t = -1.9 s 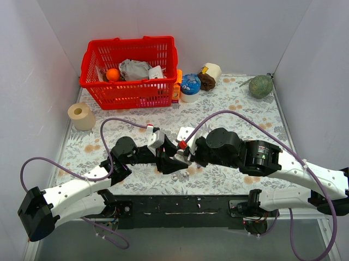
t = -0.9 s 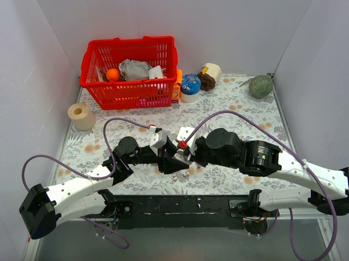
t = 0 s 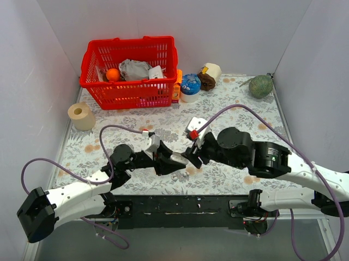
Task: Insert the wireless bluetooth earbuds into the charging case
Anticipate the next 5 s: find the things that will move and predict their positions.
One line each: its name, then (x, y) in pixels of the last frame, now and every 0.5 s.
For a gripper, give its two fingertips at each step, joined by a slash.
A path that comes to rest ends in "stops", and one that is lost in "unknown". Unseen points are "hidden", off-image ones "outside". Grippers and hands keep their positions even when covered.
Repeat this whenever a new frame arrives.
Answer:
white charging case: (179, 158) (166, 157) (160, 158) (158, 159) (155, 159) (153, 159) (153, 159) (153, 159) (153, 159) (154, 159) (161, 161)
robot's left gripper: (185, 159)/(186, 165) (174, 158)/(175, 163) (168, 160)/(169, 165) (165, 160)/(167, 165) (161, 160)/(162, 165) (160, 160)/(162, 165) (161, 160)/(162, 165) (161, 160)/(162, 165) (161, 160)/(162, 165) (161, 160)/(162, 165) (166, 161)/(167, 166)
robot's right gripper: (181, 153)/(189, 139) (193, 158)/(198, 153) (189, 174)/(194, 170) (179, 178)/(184, 174) (171, 182)/(176, 178) (168, 181)/(172, 177) (169, 180)/(173, 176) (170, 179)/(174, 175) (173, 177)/(176, 174) (178, 174)/(178, 174) (181, 153)/(181, 153)

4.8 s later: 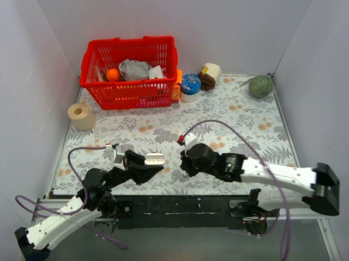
white charging case: (154, 159) (173, 166) (178, 167) (179, 167) (179, 166) (178, 164) (176, 163) (169, 163) (163, 163) stops
white earbud: hidden (188, 169) (183, 167) (177, 165) (174, 163) (174, 162) (172, 163) (163, 163) (158, 164) stops
robot's left gripper: (162, 160)/(163, 165) (180, 169)/(180, 174) (187, 168)/(186, 173) (187, 170)/(186, 176) (186, 170)/(185, 176) (186, 170)/(185, 175) (186, 167)/(185, 173) (173, 165)/(173, 172) (170, 164)/(170, 171) stops
robot's right gripper: (182, 166)/(182, 166) (190, 164)/(190, 164) (181, 167)/(181, 167) (177, 165)/(177, 165) (177, 162)/(177, 162) (176, 164)/(177, 161) (186, 154)/(189, 149) (197, 173)/(200, 172) (192, 172)/(192, 172) (191, 173)/(191, 173) (188, 175)/(188, 175)

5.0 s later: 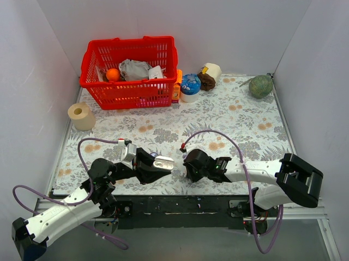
white charging case: (164, 163) (164, 163) (164, 163) (164, 163) (164, 164) (164, 164) (169, 162) (178, 158) (186, 154) stops
white earbud: (158, 164) (158, 164) (158, 164) (158, 164) (158, 165) (158, 165) (163, 163) (173, 158) (181, 153) stops
white earbud: (185, 175) (185, 175) (185, 176) (184, 176) hidden hidden hidden (202, 147) (195, 157) (191, 157) (188, 156)
robot's left gripper: (171, 164)/(171, 170) (171, 165)/(171, 171) (171, 165)/(171, 171) (171, 165)/(171, 171) (171, 166)/(171, 172) (170, 166)/(171, 172) (171, 166)/(171, 172) (184, 158)/(185, 163) (191, 157)/(190, 162) stops
robot's right gripper: (188, 175)/(188, 175) (190, 174)/(191, 173) (186, 173)/(191, 170) (184, 173)/(188, 170) (181, 174)/(185, 171) (180, 174)/(180, 174) (191, 148)/(191, 148) (205, 151)/(205, 151) (197, 157)/(197, 157) (191, 156)/(191, 156) (190, 156)/(190, 156)

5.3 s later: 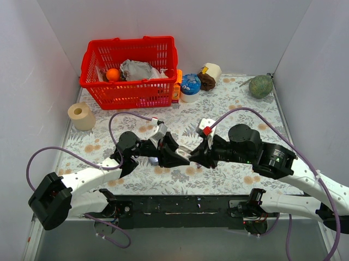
white charging case: (184, 153) (183, 153) (178, 155) (179, 149) (182, 138) hidden hidden (166, 130) stops
robot's left gripper: (191, 157)/(190, 162) (188, 157)/(187, 163) (184, 157)/(184, 163) (184, 156)/(184, 161) (177, 143)/(181, 143) (166, 139)/(172, 138) (151, 139)/(162, 136) (144, 150)/(156, 142) (139, 156)/(147, 150) (140, 156)/(145, 153) (147, 159)/(150, 157)
robot's right gripper: (189, 157)/(190, 154) (204, 133)/(204, 133) (185, 145)/(185, 145) (183, 147)/(183, 147) (205, 158)/(205, 158) (201, 165)/(201, 165) (200, 165)/(200, 165) (200, 167)/(200, 167) (199, 170)/(199, 170) (198, 171)/(198, 171) (199, 175)/(199, 175)

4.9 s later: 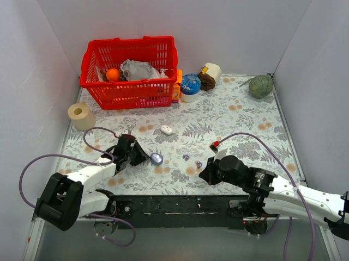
purple charging case: (156, 159) (161, 159) (161, 159) (162, 159) (166, 160) (170, 160) (170, 160) (170, 160) (173, 158) (183, 151) (189, 147)
purple earbud: (185, 157) (185, 157) (185, 157) (185, 157) (185, 157) (185, 157) (185, 157) (185, 157) (186, 157) (191, 157) (196, 158)
robot's left gripper: (146, 158)/(149, 157) (157, 167)/(160, 165) (156, 147)/(157, 147) (150, 154)/(151, 153) (159, 162)/(160, 161) (171, 163)/(172, 163) (156, 162)/(173, 156) (165, 171)/(166, 171) (166, 165)/(167, 165) (153, 165)/(170, 159) (150, 155)/(169, 152)

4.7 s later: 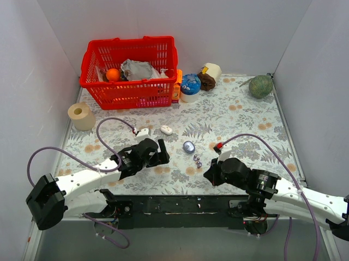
purple charging case: (189, 147) (189, 147) (189, 147) (190, 146) (190, 144) (191, 144) (191, 143) (183, 137) (173, 140) (166, 155) (166, 156)
robot's left gripper: (150, 160)/(168, 156) (162, 147)/(180, 150) (175, 139)/(189, 149) (182, 137)/(193, 150) (181, 140)/(192, 153) (185, 141)/(194, 154) (184, 142)/(192, 153) (181, 143)/(188, 153) (167, 139)/(175, 151) (165, 148)/(173, 161) (166, 150)/(173, 164)
robot's right gripper: (204, 174)/(204, 174) (206, 169)/(206, 169) (211, 167)/(211, 167) (211, 166)/(211, 166) (211, 166)/(211, 166) (212, 166)/(212, 166) (212, 166)/(212, 166) (213, 166)/(213, 166) (198, 160)/(204, 156) (174, 156)/(182, 149) (163, 153)/(175, 145)

